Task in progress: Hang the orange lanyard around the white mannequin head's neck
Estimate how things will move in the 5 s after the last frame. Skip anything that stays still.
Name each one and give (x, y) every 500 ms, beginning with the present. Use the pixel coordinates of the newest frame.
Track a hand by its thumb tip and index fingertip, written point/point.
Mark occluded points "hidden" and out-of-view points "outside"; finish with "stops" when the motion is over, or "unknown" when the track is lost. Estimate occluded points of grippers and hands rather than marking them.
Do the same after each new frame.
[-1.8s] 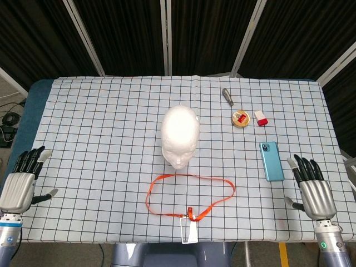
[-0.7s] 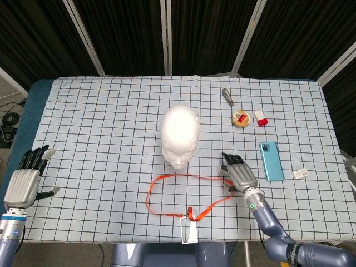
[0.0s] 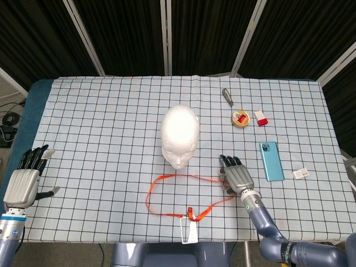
left robot hand: (59, 187)/(54, 150) (65, 187)/(61, 150) (96, 185)/(98, 153) (144, 186)/(150, 167) (152, 186)/(158, 172) (156, 185)/(160, 174) (155, 183)/(159, 175) (156, 182)/(158, 176) (155, 181)/(157, 177) (154, 181)/(157, 178) (150, 179)/(152, 176)

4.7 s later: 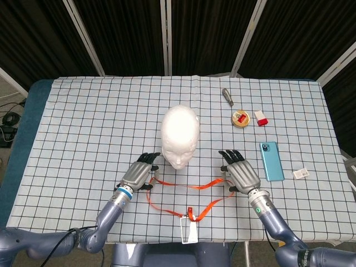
orange lanyard with badge holder: (190, 206) (187, 205) (182, 200) (175, 183) (174, 165) (176, 153) (177, 143) (179, 138) (181, 145) (183, 153) (183, 153)
left robot hand: (154, 181)/(157, 177) (147, 178)/(149, 176) (140, 170)/(142, 167) (137, 154)/(139, 151) (138, 141)/(140, 138) (139, 127)/(140, 124) (140, 115)/(142, 112) (142, 110)/(145, 105) (148, 113)/(143, 92) (140, 118)/(128, 81) (113, 130)/(108, 93)
right robot hand: (226, 181)/(224, 179) (221, 182)/(220, 179) (214, 176)/(212, 172) (211, 161)/(209, 157) (209, 144)/(209, 140) (212, 126)/(212, 122) (214, 110)/(215, 107) (217, 104)/(219, 100) (219, 107)/(223, 82) (233, 108)/(237, 70) (267, 116)/(263, 89)

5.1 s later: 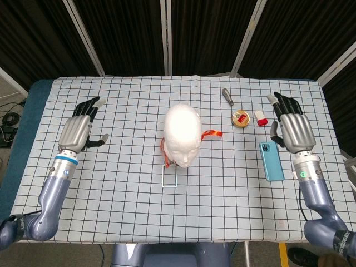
orange lanyard with badge holder: (183, 153) (183, 153) (183, 153) (183, 153) (183, 153) (183, 153) (183, 156) (183, 160) (182, 165) (181, 169) (181, 169)
left robot hand: (107, 135)/(106, 100) (105, 178)/(121, 159) (131, 202)/(150, 186) (147, 195)/(164, 181) (158, 192)/(173, 179) (163, 196)/(178, 185) (165, 205)/(180, 195) (166, 215)/(181, 206) (164, 225)/(181, 218) (160, 231)/(177, 225) (156, 215)/(176, 204)
right robot hand: (275, 122)/(269, 96) (285, 179)/(291, 139) (283, 199)/(291, 157) (281, 200)/(288, 159) (281, 199)/(288, 158) (281, 200)/(289, 158) (282, 200)/(290, 158) stops

